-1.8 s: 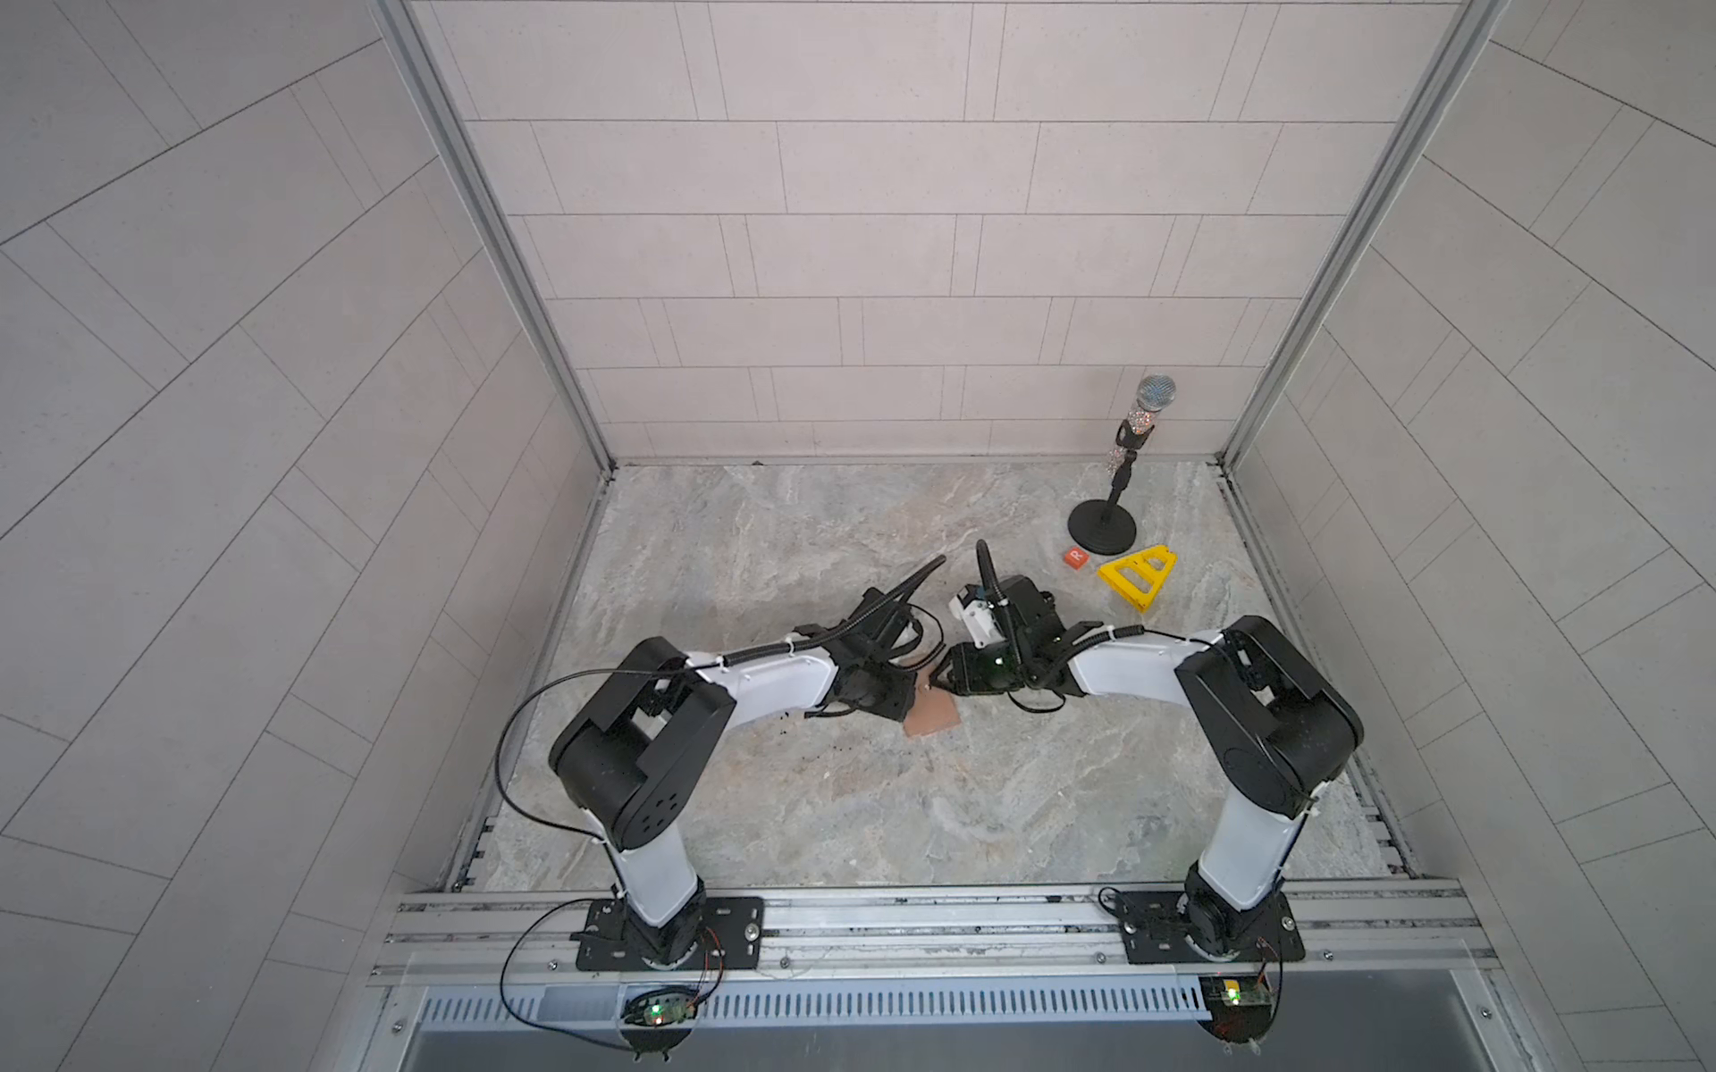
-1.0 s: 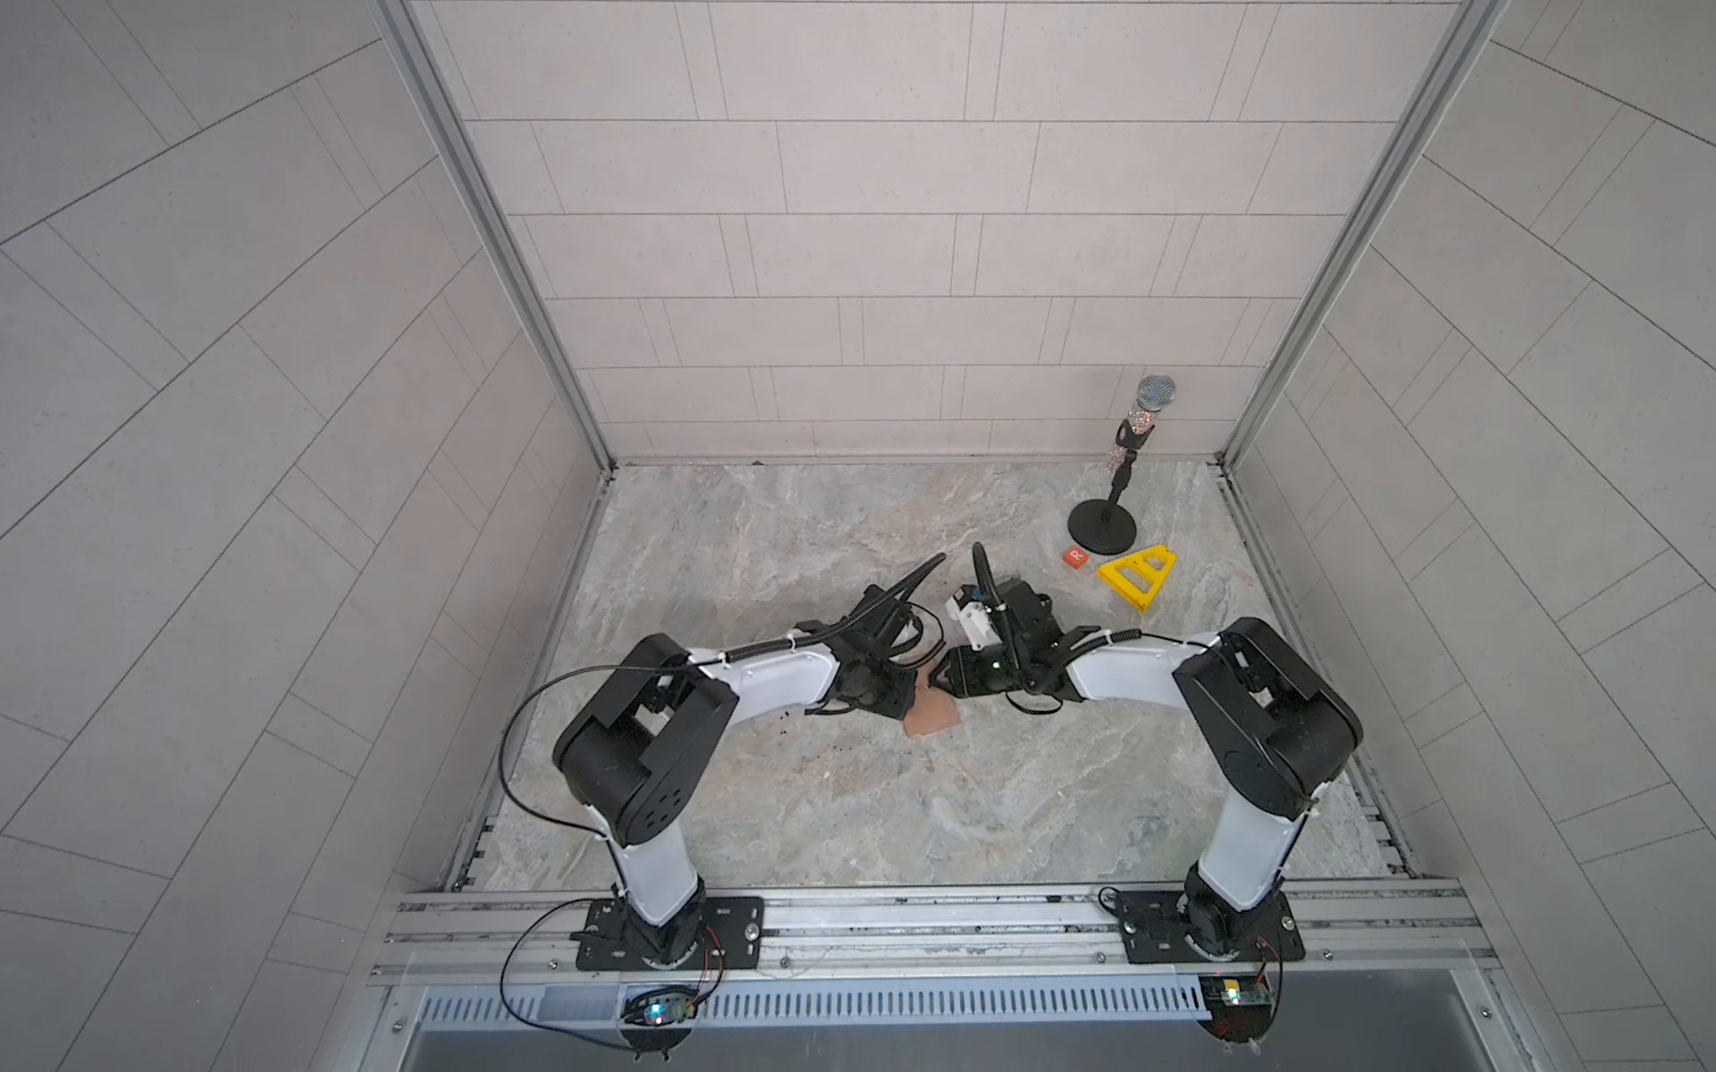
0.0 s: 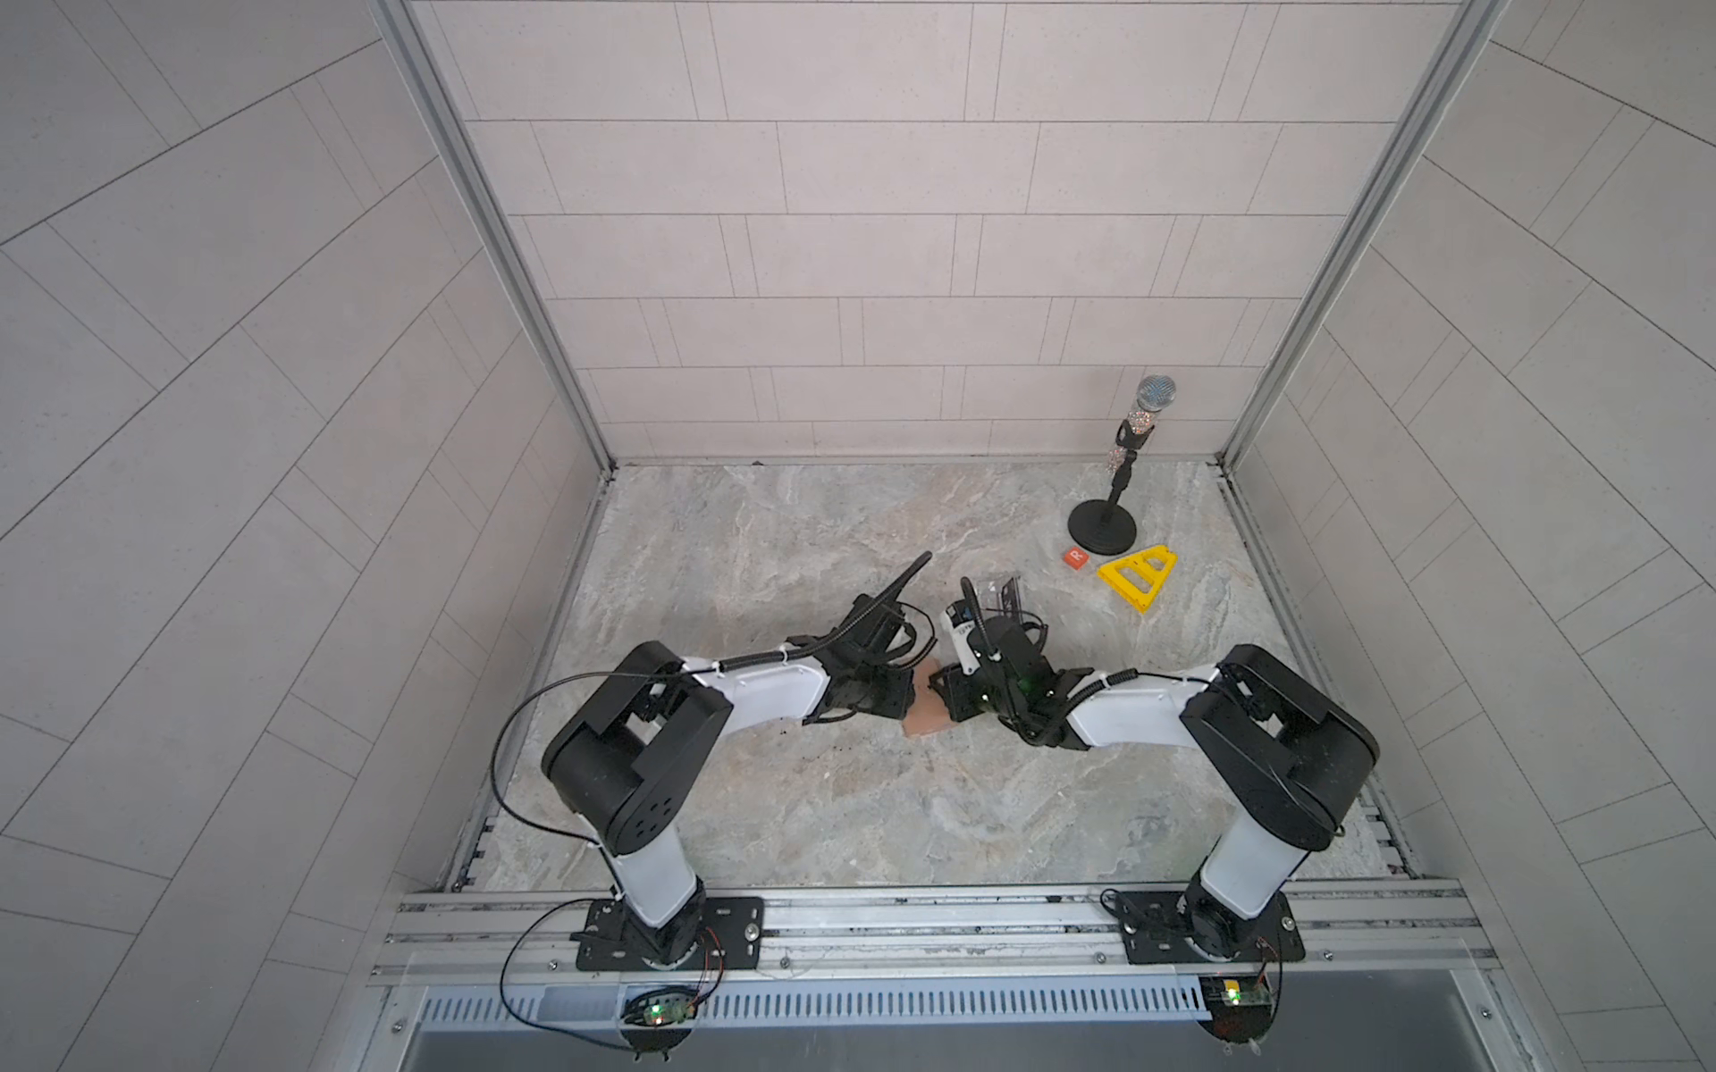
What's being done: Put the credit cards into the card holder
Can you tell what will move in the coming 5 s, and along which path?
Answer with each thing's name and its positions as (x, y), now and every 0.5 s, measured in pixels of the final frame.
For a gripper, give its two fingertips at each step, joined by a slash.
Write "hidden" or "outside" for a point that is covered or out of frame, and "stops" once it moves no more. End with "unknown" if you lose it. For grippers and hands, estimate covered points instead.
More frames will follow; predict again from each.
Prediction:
right gripper: (930, 681)/(938, 691) (930, 689)/(938, 702) (914, 696)/(922, 712) (892, 711)/(900, 725) (869, 726)/(877, 740) (898, 716)/(906, 729) (941, 721)/(949, 732) (968, 724)/(971, 734) (949, 710)/(952, 718) stops

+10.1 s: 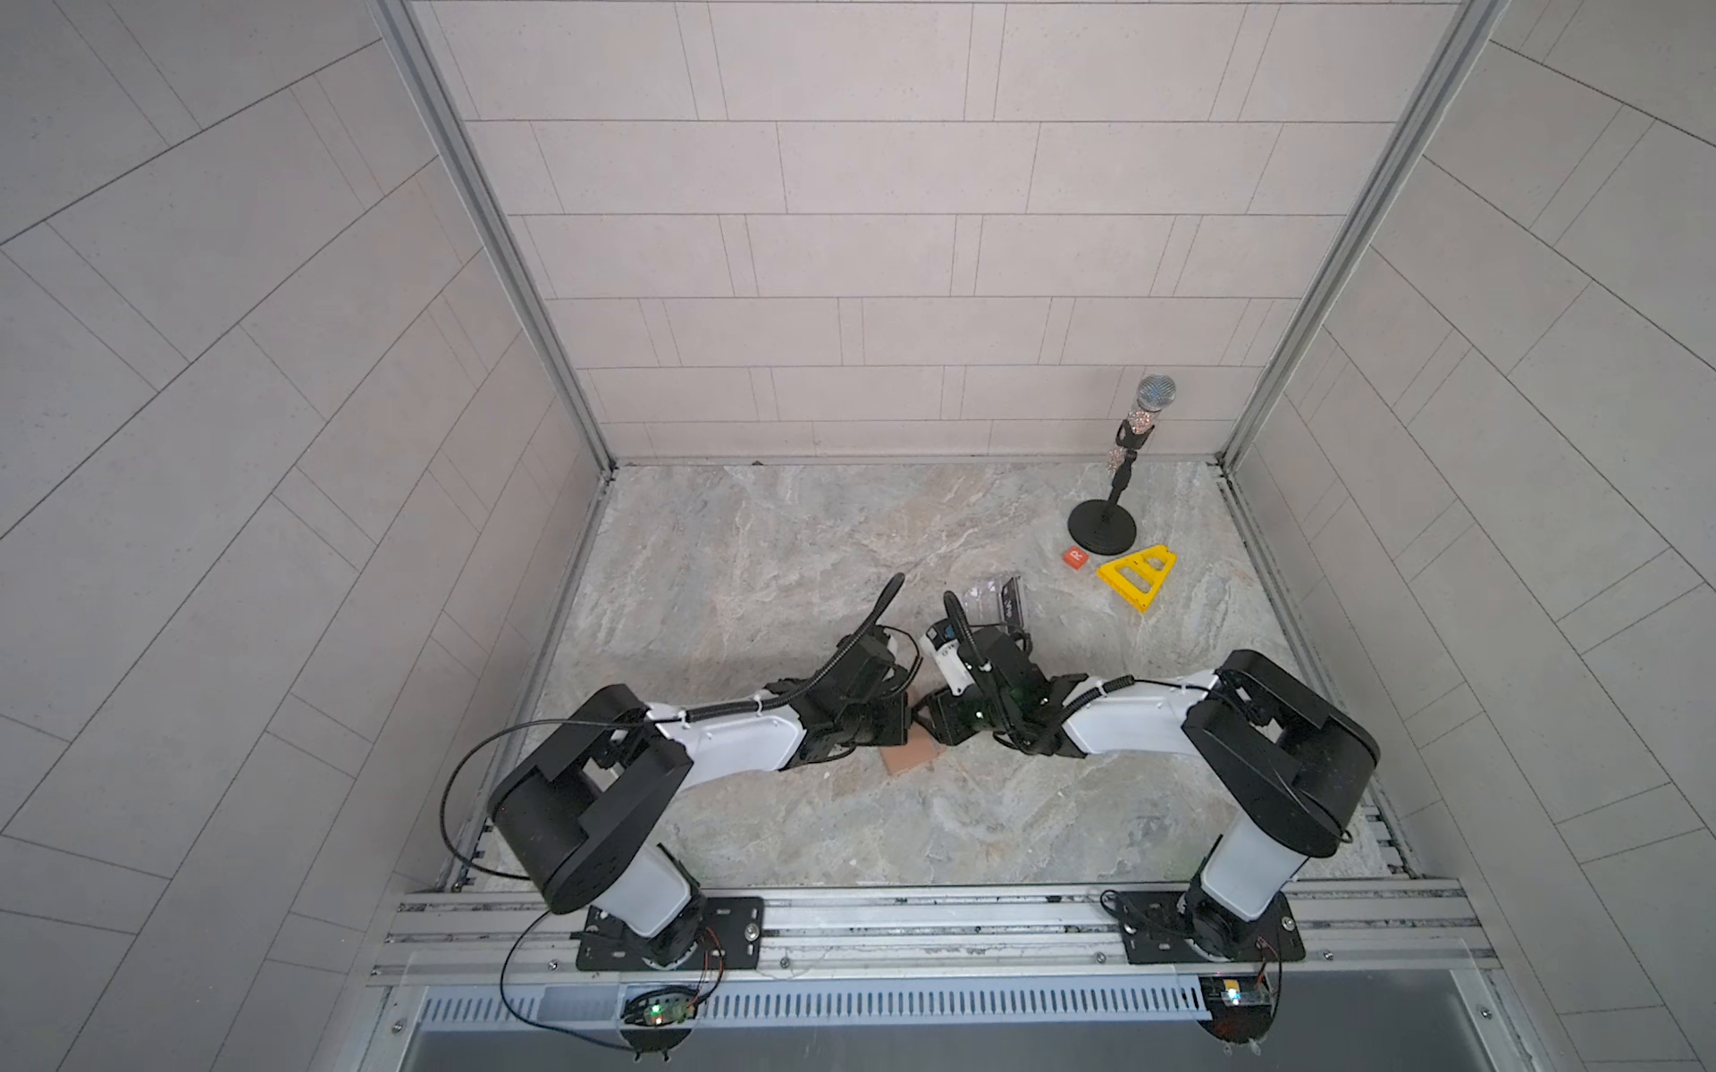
tan leather card holder: (904, 732) (904, 734) (904, 734) (902, 734) (898, 734) (894, 734) (876, 734) stops
left gripper: (904, 740)/(906, 713) (906, 742)/(906, 715) (908, 746)/(911, 719) (907, 750)/(912, 723) (904, 752)/(909, 725) (900, 753)/(906, 726) (892, 753)/(897, 726) (871, 756)/(879, 729) (828, 758)/(831, 729) (848, 752)/(857, 726) (855, 745)/(866, 718)
right gripper: (912, 708)/(917, 716) (912, 715)/(917, 723) (912, 716)/(917, 724) (912, 716)/(917, 724) (909, 718)/(914, 726) (906, 721)/(911, 730) (898, 729)/(903, 740) (896, 734)/(899, 745) (904, 734)/(906, 742) (893, 725)/(896, 735) (888, 724)/(890, 732)

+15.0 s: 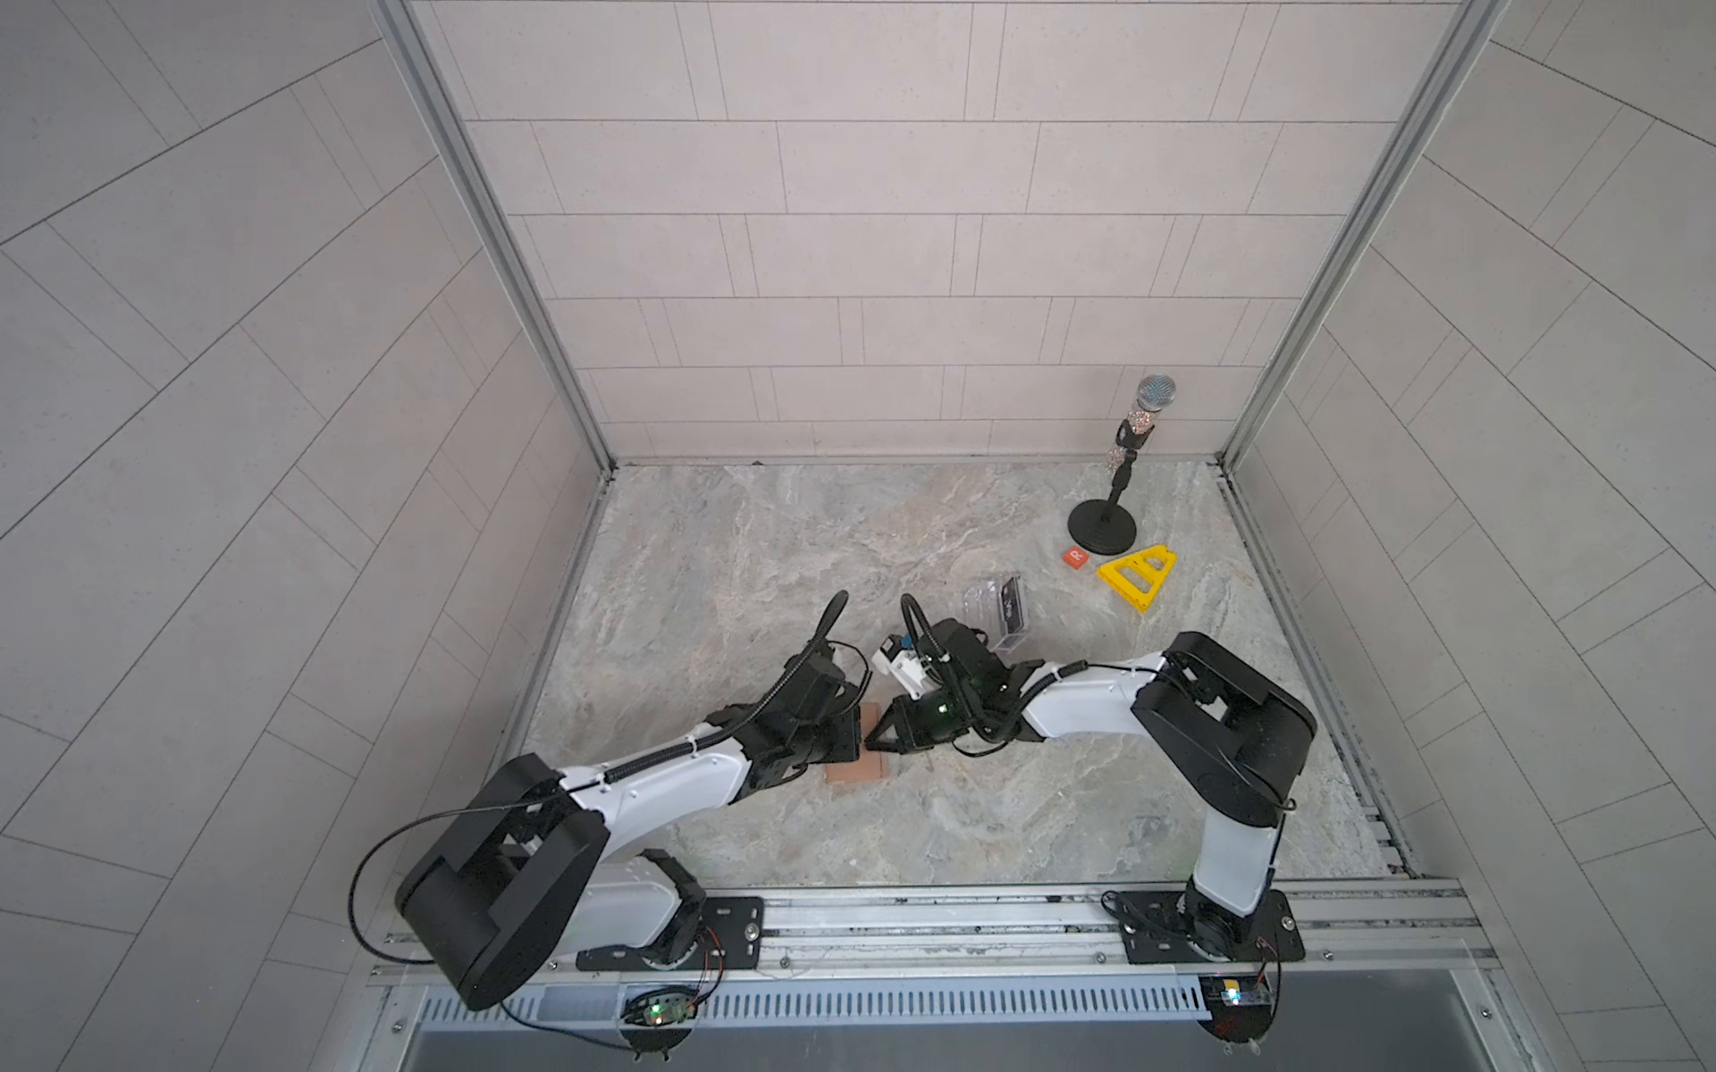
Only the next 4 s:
left gripper: (855, 753)/(858, 724) (855, 753)/(858, 724) (855, 753)/(858, 724) (854, 755)/(856, 725) (852, 757)/(854, 727) (849, 757)/(853, 727) (831, 733)/(841, 700) (711, 697)/(714, 665) (638, 675)/(638, 643)
right gripper: (863, 740)/(869, 748) (860, 736)/(865, 744) (858, 726)/(863, 734) (858, 728)/(863, 737) (857, 729)/(862, 740) (863, 731)/(869, 742) (932, 719)/(943, 730) (1064, 668)/(1088, 669) (1142, 638)/(1174, 632)

